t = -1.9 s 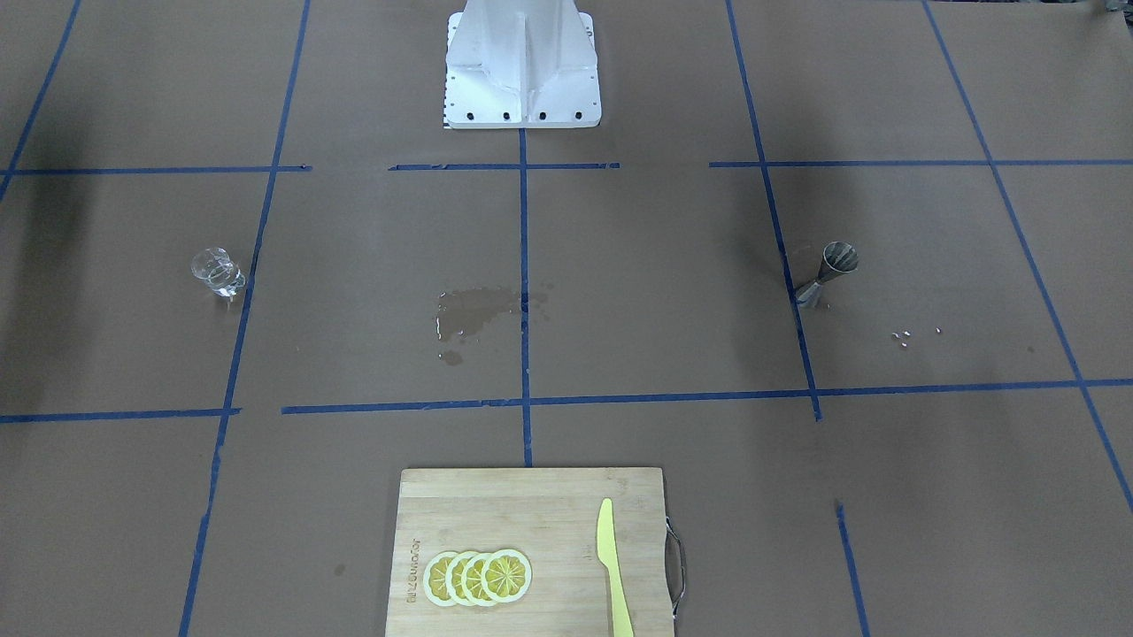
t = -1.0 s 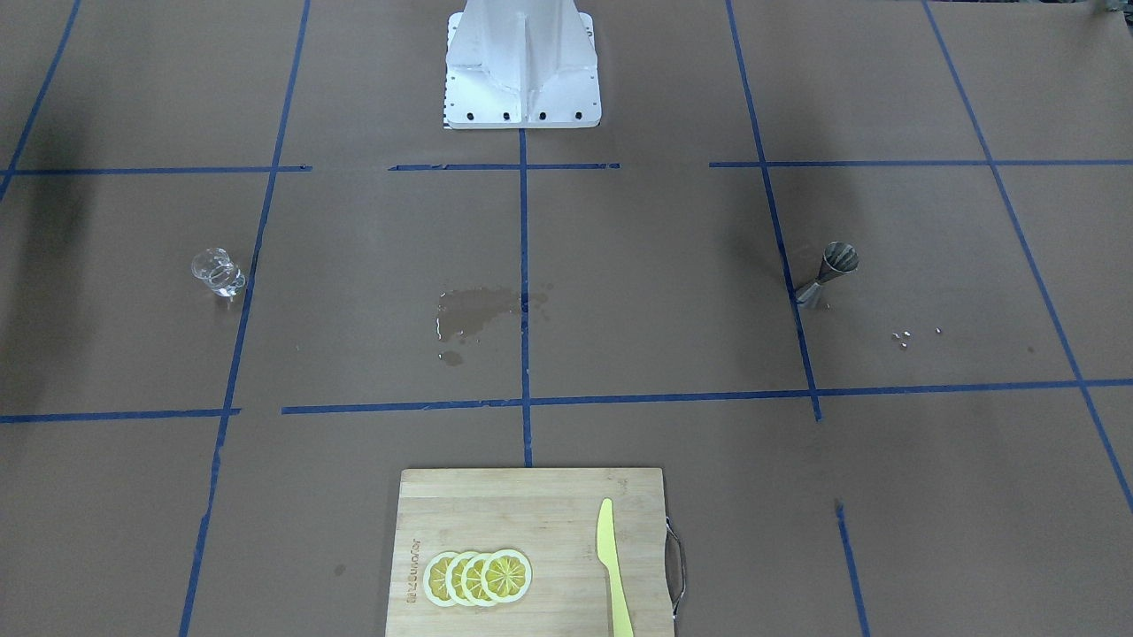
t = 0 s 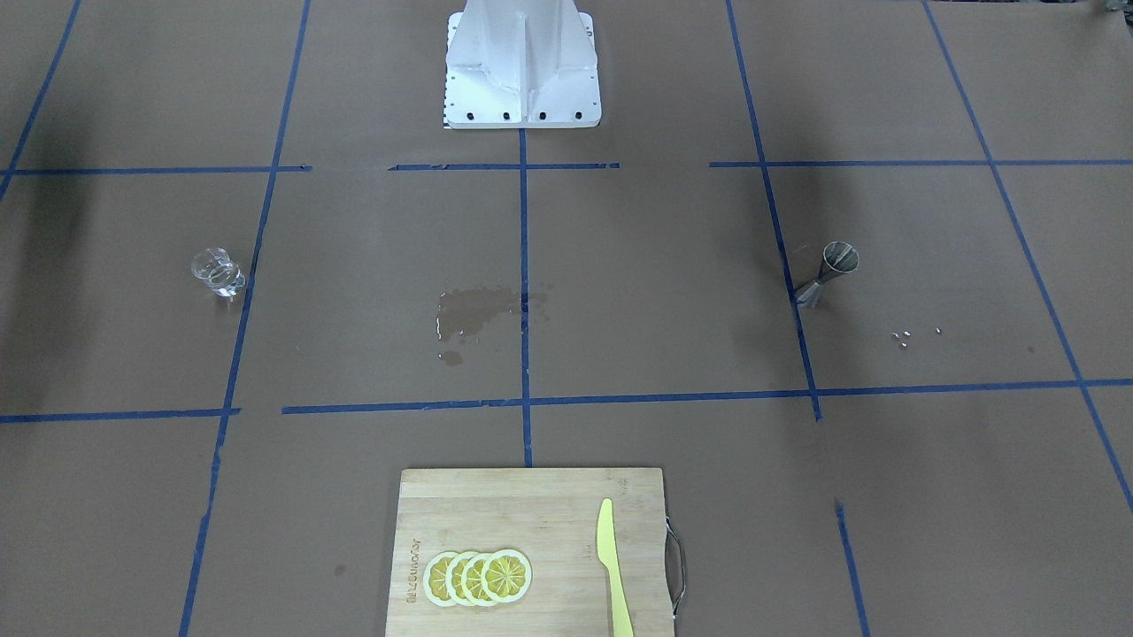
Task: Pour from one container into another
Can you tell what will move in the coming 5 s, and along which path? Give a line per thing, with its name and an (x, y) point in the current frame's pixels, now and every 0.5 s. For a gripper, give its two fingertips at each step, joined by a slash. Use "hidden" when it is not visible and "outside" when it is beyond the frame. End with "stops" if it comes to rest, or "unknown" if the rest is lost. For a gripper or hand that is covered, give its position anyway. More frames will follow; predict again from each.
robot's left gripper: outside (1111, 255)/(1049, 233) (959, 272)/(901, 248) (904, 272)/(841, 249) (902, 261)/(833, 254) (878, 236)/(815, 233) (869, 235)/(809, 233) (847, 251)/(792, 249) (853, 265)/(800, 266) (867, 276)/(815, 279) (855, 283)/(809, 285)

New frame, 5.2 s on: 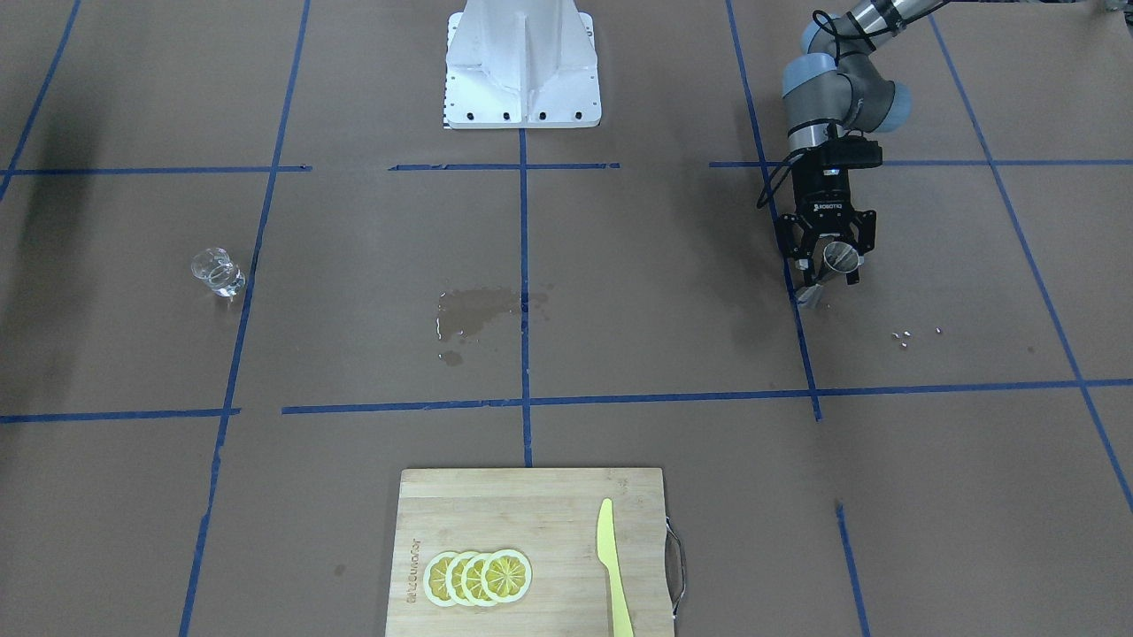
steel jigger: (827, 274) (827, 274) (826, 274) (825, 274) (825, 274) (781, 268) (734, 261) (700, 259) (667, 259) (640, 261) (625, 269)
robot's left gripper: (854, 285)/(811, 287) (844, 288)/(810, 290) (839, 290)/(811, 291) (831, 290)/(809, 291) (826, 291)/(813, 291) (815, 284)/(802, 284) (737, 281)/(723, 279) (689, 278)/(675, 275) (665, 280)/(650, 276) (639, 282)/(625, 278) (633, 292)/(619, 288)
robot's right gripper: outside outside outside outside outside outside outside (88, 259)/(16, 290) (186, 237)/(122, 265) (249, 228)/(185, 251) (263, 223)/(193, 236)

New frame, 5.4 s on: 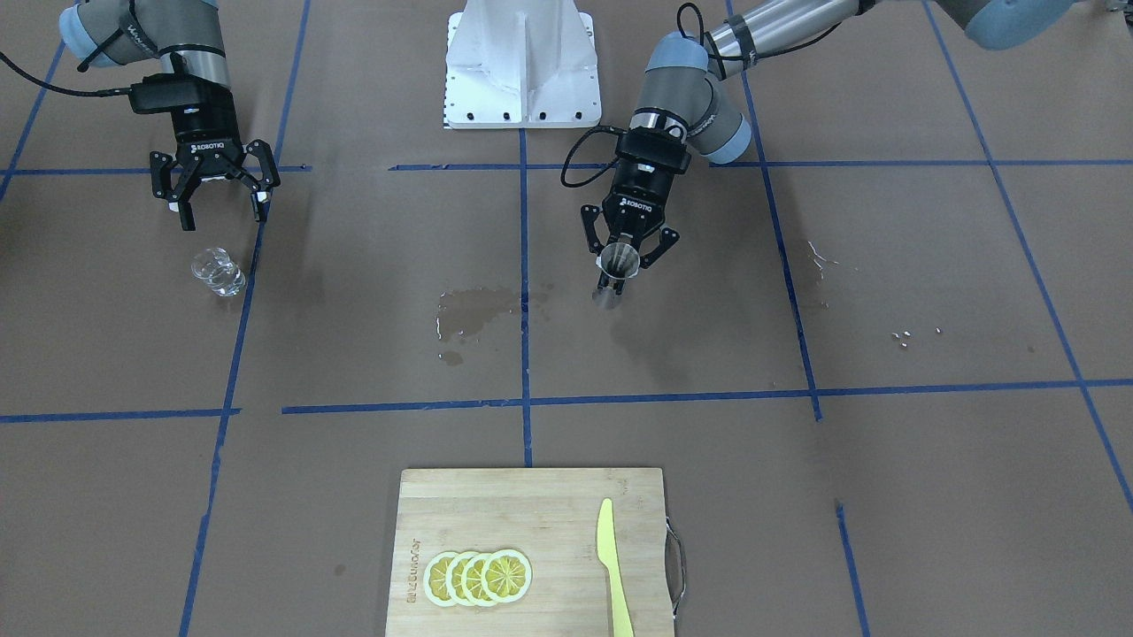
steel jigger: (614, 274) (606, 273) (597, 272) (591, 271) (591, 271) (589, 271) (587, 271) (580, 268) (563, 260) (546, 252) (532, 246)
small clear glass cup: (218, 273) (218, 273) (218, 273) (218, 273) (218, 273) (225, 269) (232, 265) (260, 255) (328, 234) (396, 212) (443, 196)
robot's left gripper: (617, 295)/(602, 291) (598, 293)/(584, 289) (595, 293)/(580, 288) (594, 292)/(580, 288) (594, 292)/(580, 287) (594, 292)/(579, 287) (593, 291)/(578, 286) (577, 288)/(564, 283) (553, 285)/(540, 279) (546, 277)/(533, 271) (533, 269)/(521, 261)
robot's right gripper: (262, 221)/(195, 231) (254, 236)/(190, 243) (271, 254)/(208, 259) (263, 268)/(201, 272) (256, 282)/(197, 285) (261, 291)/(210, 293) (254, 294)/(218, 295) (280, 278)/(242, 281) (386, 244)/(347, 254) (452, 220)/(412, 232) (474, 200)/(434, 210)

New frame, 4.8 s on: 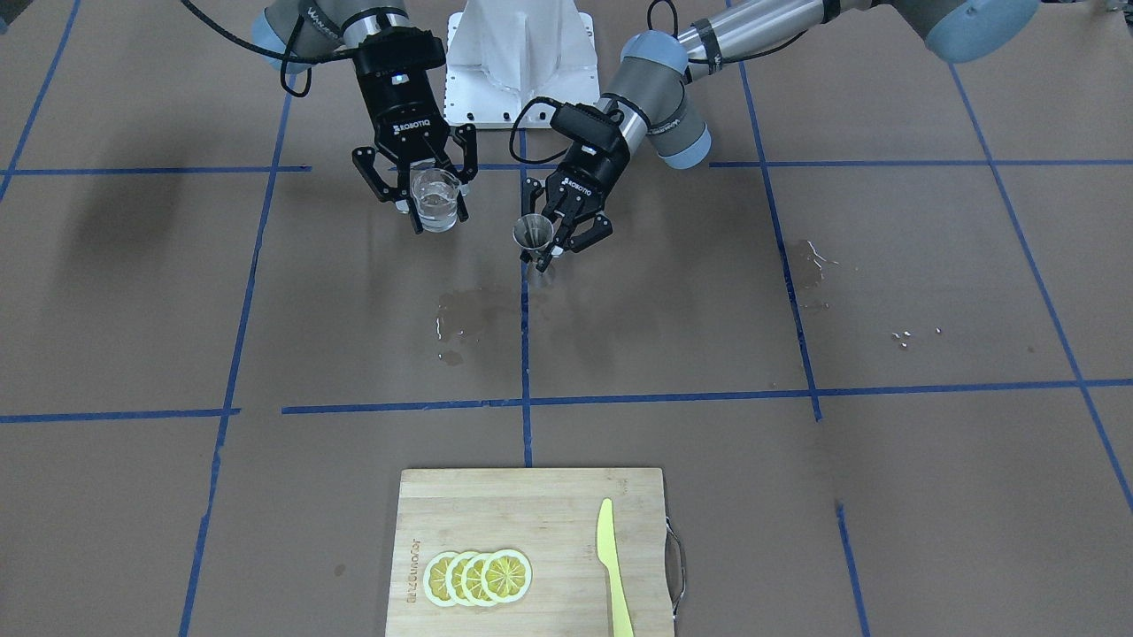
steel jigger: (536, 248) (527, 244) (523, 242) stops
small clear glass cup: (436, 200) (453, 191) (462, 190) (472, 188) stops
robot's right gripper: (468, 206)/(429, 217) (484, 197)/(445, 205) (496, 198)/(457, 203) (501, 197)/(464, 200) (499, 199)/(463, 200) (487, 204)/(456, 203) (482, 205)/(456, 201) (480, 204)/(459, 197) (477, 203)/(461, 194) (472, 204)/(459, 194) (480, 197)/(462, 187)

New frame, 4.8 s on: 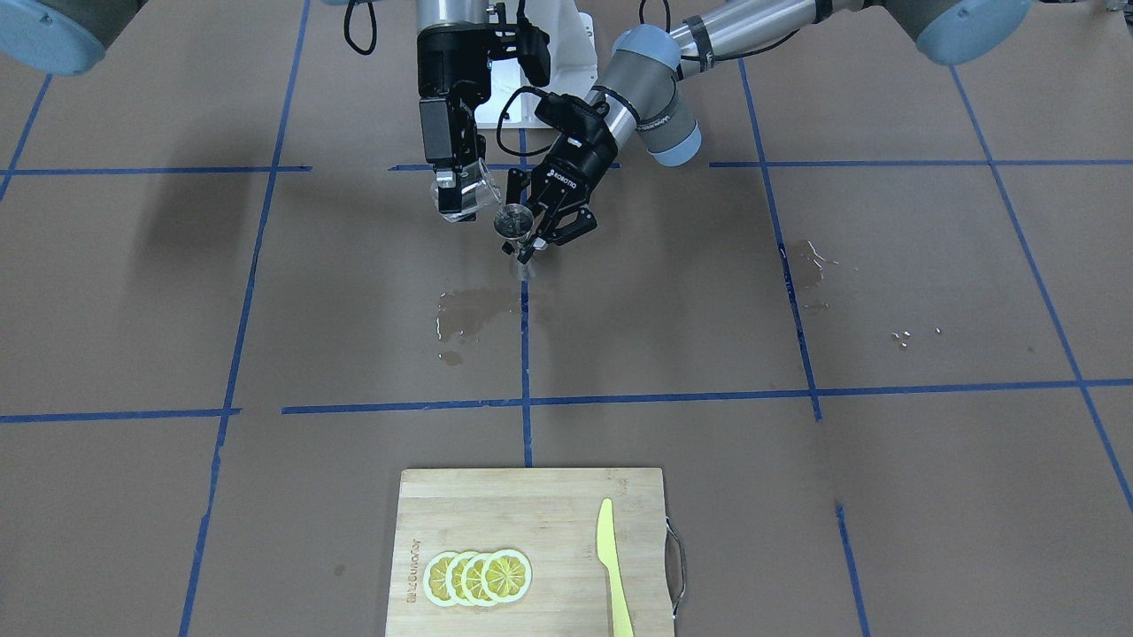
steel jigger: (517, 239) (527, 236) (581, 228) (635, 220) (692, 215) (761, 217) (830, 220) (871, 220) (854, 217) (839, 215) (828, 217)
small clear glass cup: (471, 191) (474, 180) (399, 188) (324, 196) (265, 201) stops
robot's left gripper: (519, 262)/(507, 254) (523, 261)/(511, 254) (531, 258)/(519, 251) (577, 247)/(564, 240) (705, 239)/(691, 232) (826, 249)/(811, 245) (871, 241)/(858, 237) (870, 245)/(856, 242) (858, 235)/(845, 233) (834, 235)/(821, 232) (821, 238)/(808, 235)
robot's right gripper: (472, 202)/(458, 192) (495, 189)/(467, 182) (486, 182)/(444, 184) (377, 205)/(334, 211) (291, 218)/(247, 224) (285, 221)/(242, 226) (290, 218)/(246, 224) stops

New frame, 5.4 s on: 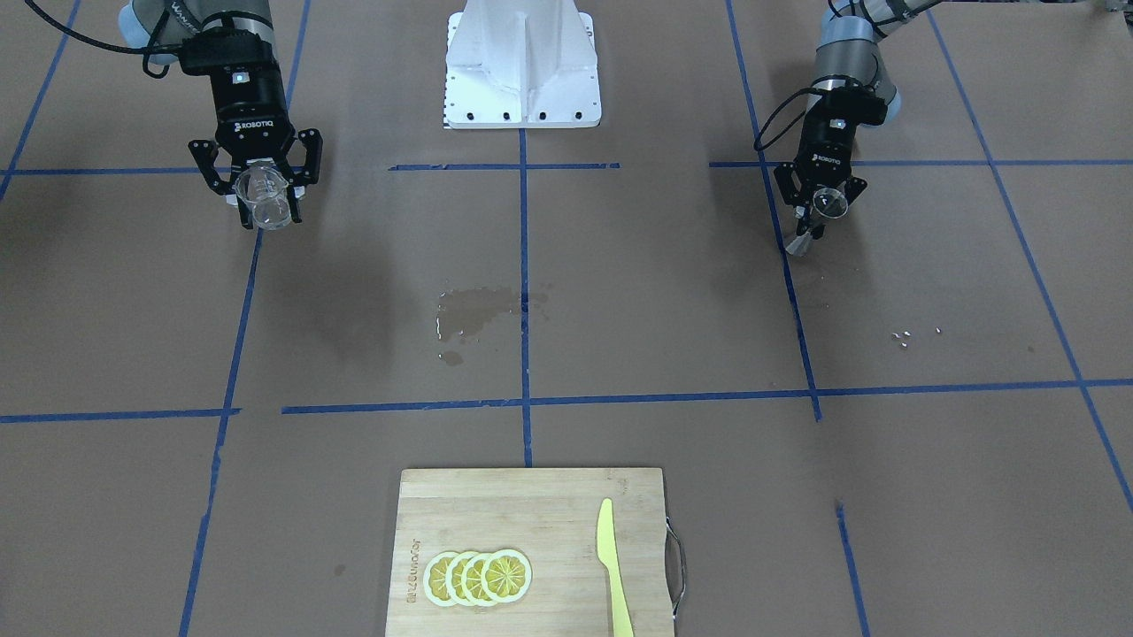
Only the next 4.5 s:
robot's left gripper: (816, 239)/(803, 236) (814, 243)/(801, 240) (822, 248)/(809, 245) (819, 251)/(806, 248) (817, 252)/(805, 249) (819, 252)/(801, 247) (820, 251)/(795, 244) (835, 247)/(780, 229) (864, 233)/(807, 213) (871, 223)/(819, 198)

